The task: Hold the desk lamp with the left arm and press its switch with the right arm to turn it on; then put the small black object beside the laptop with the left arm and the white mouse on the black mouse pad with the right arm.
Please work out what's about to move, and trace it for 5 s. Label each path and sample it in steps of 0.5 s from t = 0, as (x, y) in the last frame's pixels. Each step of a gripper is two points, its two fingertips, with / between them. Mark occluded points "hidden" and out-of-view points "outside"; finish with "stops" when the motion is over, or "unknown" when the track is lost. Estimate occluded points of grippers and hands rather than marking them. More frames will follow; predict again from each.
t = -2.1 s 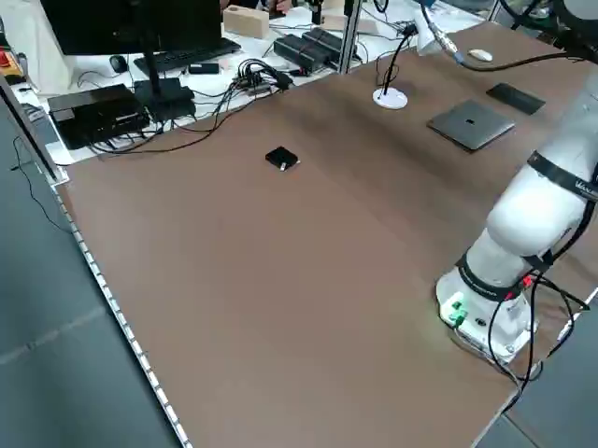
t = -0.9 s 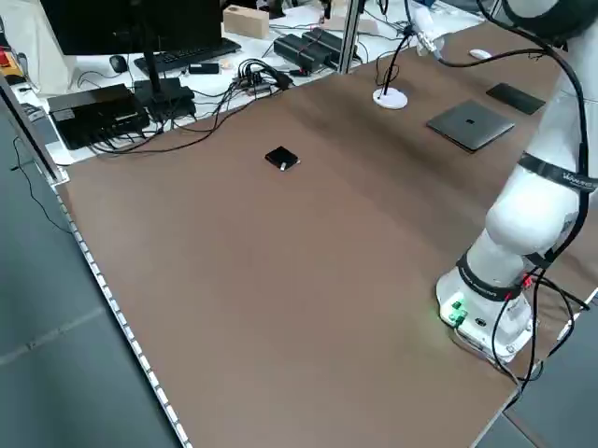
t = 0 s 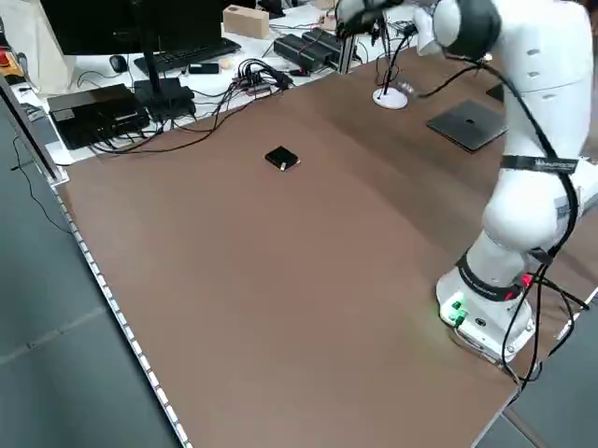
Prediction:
left gripper: (351, 53)/(375, 44) (365, 70)/(388, 62) (378, 87)/(400, 80) (384, 96)/(406, 89) (387, 98)/(407, 90) (389, 100)/(408, 92) (391, 101)/(409, 92) stops
right gripper: outside outside (432, 70)/(443, 73) (427, 73)/(437, 75) (419, 77)/(427, 80) (411, 82)/(417, 84) (405, 85)/(411, 87) (402, 88)/(406, 90) stops

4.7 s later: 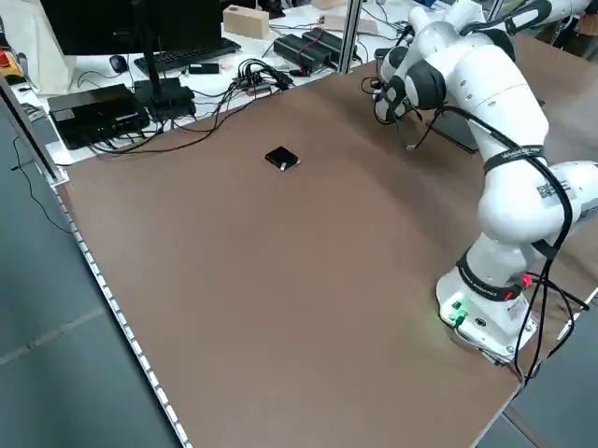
left gripper: (394, 101)/(409, 93) (395, 101)/(410, 93) (396, 101)/(410, 93) (396, 101)/(410, 93) (396, 101)/(410, 93) (396, 101)/(410, 93) (396, 101)/(410, 93) (394, 101)/(411, 93) (381, 99)/(401, 90) (361, 94)/(384, 85) (341, 90)/(368, 80)
right gripper: (401, 89)/(406, 91) (400, 90)/(405, 92) (400, 91)/(405, 93) (400, 91)/(405, 93) (400, 91)/(405, 93) (401, 90)/(406, 92) (402, 90)/(406, 92) (415, 72)/(420, 74) outside outside outside

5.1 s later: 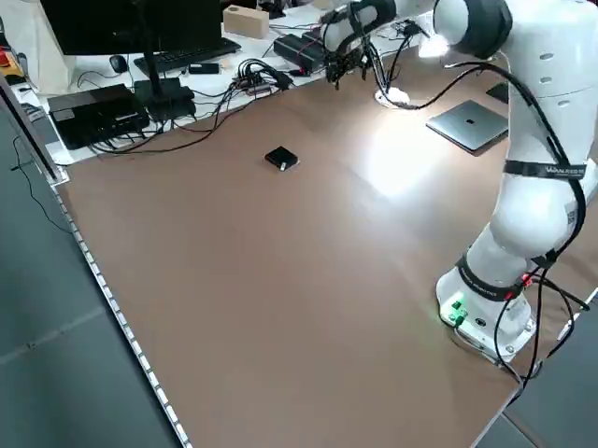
small black box: (282, 159) (282, 159) (282, 159) (282, 159) (282, 159) (282, 159) (282, 159) (282, 159) (286, 157) (306, 146) (342, 142)
left gripper: (337, 89)/(364, 79) (313, 106)/(340, 96) (294, 123)/(319, 113) (281, 140)/(305, 131) (269, 158)/(291, 149) (267, 163)/(289, 154) (269, 163)/(289, 155) (270, 163)/(289, 155) (276, 161)/(293, 154) (296, 151)/(312, 143) (332, 147)/(348, 139)
right gripper: outside outside outside outside outside (479, 45)/(500, 51) (478, 47)/(496, 54) (475, 50)/(492, 57) (478, 56)/(493, 62) (497, 74)/(512, 80) outside

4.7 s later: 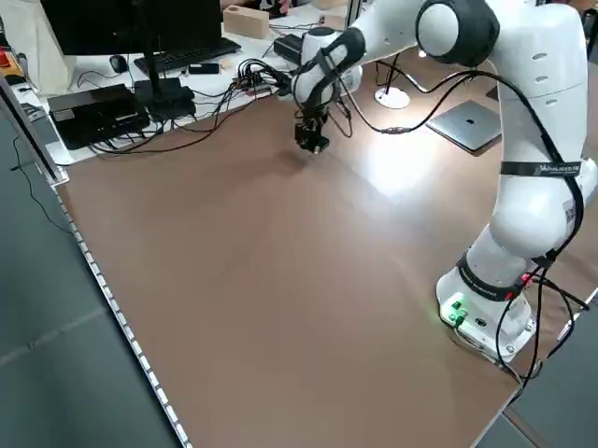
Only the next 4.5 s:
small black box: (314, 142) (361, 141) (409, 141) (425, 139) (421, 137) (419, 141) stops
left gripper: (304, 147)/(320, 139) (351, 146)/(367, 138) (399, 144)/(414, 138) (415, 142)/(430, 135) (410, 138)/(425, 131) (406, 135)/(422, 126) (394, 125)/(412, 115) (371, 107)/(391, 98) outside outside

